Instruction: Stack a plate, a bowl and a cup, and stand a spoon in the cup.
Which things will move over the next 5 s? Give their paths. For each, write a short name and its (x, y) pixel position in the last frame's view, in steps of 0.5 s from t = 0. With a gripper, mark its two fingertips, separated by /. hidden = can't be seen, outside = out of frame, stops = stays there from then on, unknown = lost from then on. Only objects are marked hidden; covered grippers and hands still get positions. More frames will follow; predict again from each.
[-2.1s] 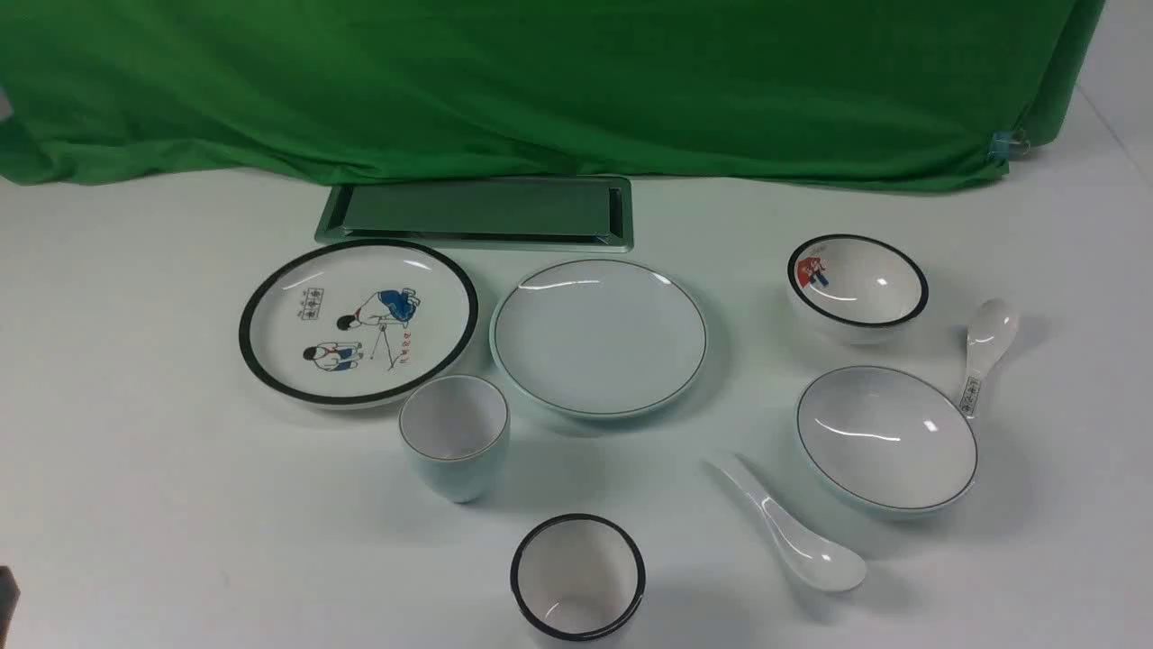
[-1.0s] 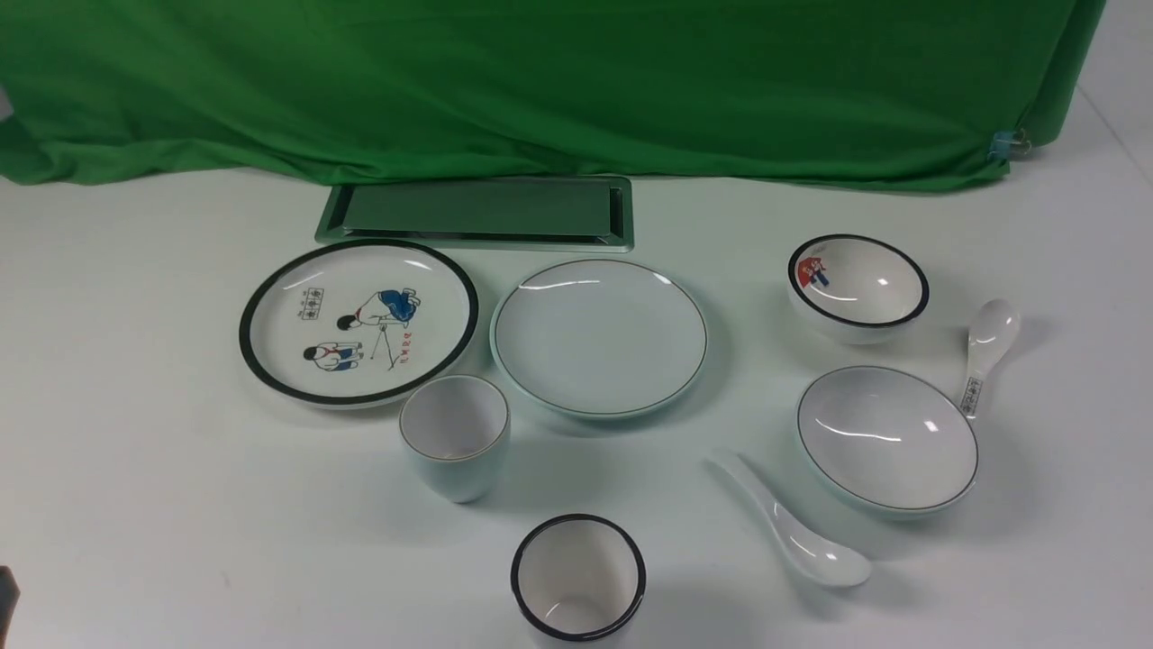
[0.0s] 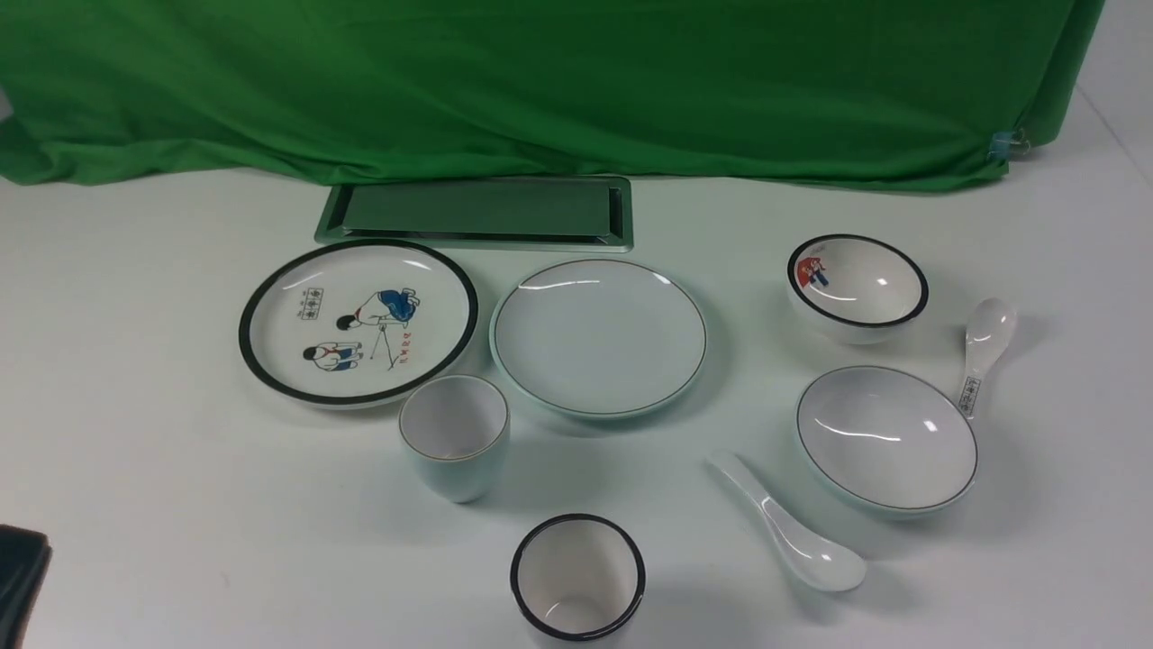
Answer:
pale blue bowl: (886, 442) (886, 442) (886, 442) (886, 442) (886, 442) (886, 442) (886, 442) (890, 443) (740, 338) (627, 290) (599, 311)
robot's left gripper: (24, 545)/(23, 542) outside (215, 409)/(220, 411) (371, 401)/(375, 403) (398, 374)/(405, 377) (452, 426)/(498, 457) (462, 413)/(513, 451) (456, 407)/(507, 445) (276, 275)/(340, 314) (163, 268)/(237, 286) (250, 321)/(315, 335)
robot's right gripper: outside outside outside (907, 365)/(913, 360) (852, 375)/(880, 354) (940, 390)/(986, 362) (957, 428)/(1022, 412) (922, 454)/(960, 447) (845, 279)/(854, 275) (663, 249)/(671, 246) (641, 293)/(660, 288)

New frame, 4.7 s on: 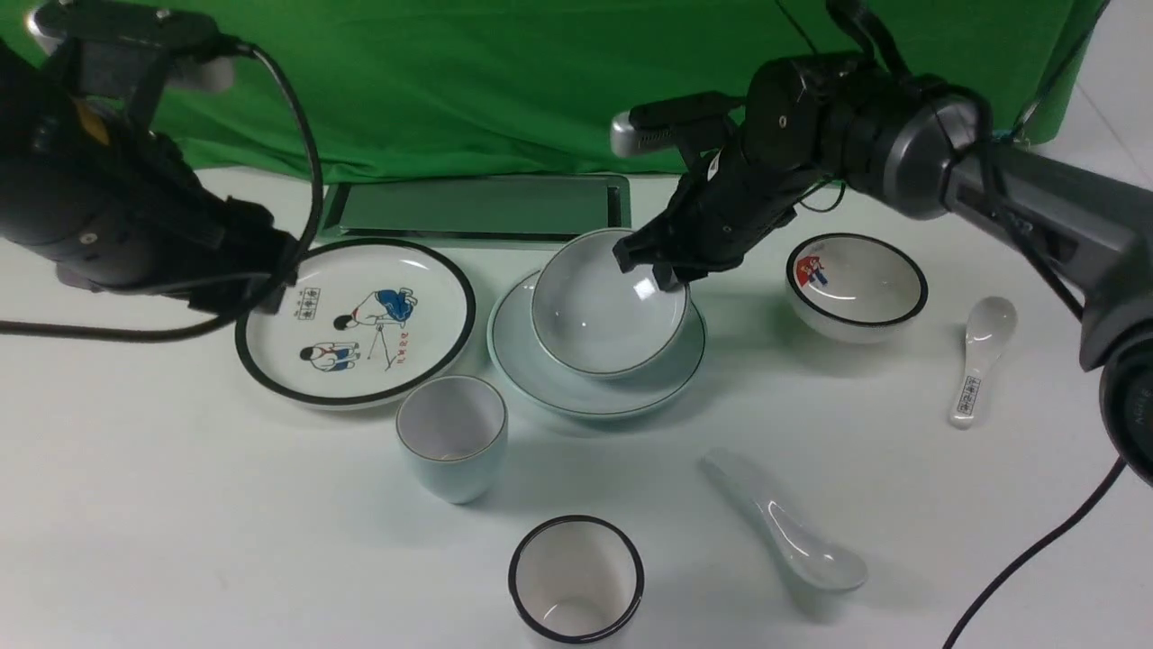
pale blue bowl: (609, 305) (592, 315) stops
pale blue cup: (454, 438) (454, 438) (454, 438) (512, 268) (582, 283) (596, 302) stops
plain white ceramic spoon: (793, 526) (793, 526) (793, 526) (793, 526) (793, 526) (793, 526) (793, 526) (793, 524) (772, 484) (666, 325) (576, 200)
robot's left gripper: (203, 279)/(273, 295) (306, 345)/(369, 360) (405, 416)/(457, 440) (456, 268)/(461, 270) (566, 254)/(570, 256) (548, 263)/(581, 279) outside (325, 361)/(325, 361) (298, 373)/(298, 374) (315, 235)/(316, 236) (341, 270)/(342, 270)
robot's right gripper: (660, 277)/(670, 274) (646, 297)/(690, 283) (758, 190)/(810, 158) (836, 209)/(890, 171) (864, 185)/(921, 145) (867, 199)/(924, 158) (814, 427)/(865, 383) (710, 491)/(750, 449) (705, 405)/(720, 390) (571, 32)/(594, 22) (543, 140)/(566, 130)

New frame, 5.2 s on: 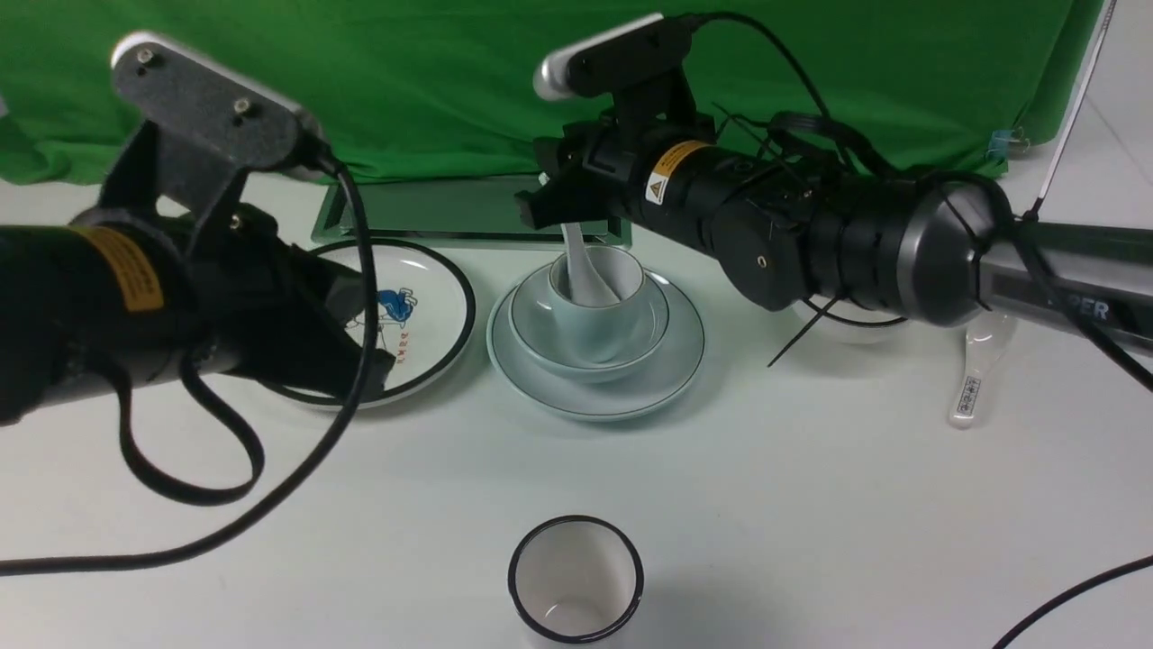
robot's left gripper: (352, 285)/(353, 286) (159, 404)/(160, 405) outside outside outside outside outside outside outside (2, 585)/(3, 585) outside
robot's right gripper: (542, 152)/(571, 138) outside (1098, 107)/(1100, 105) outside (1151, 320)/outside outside outside outside outside stops

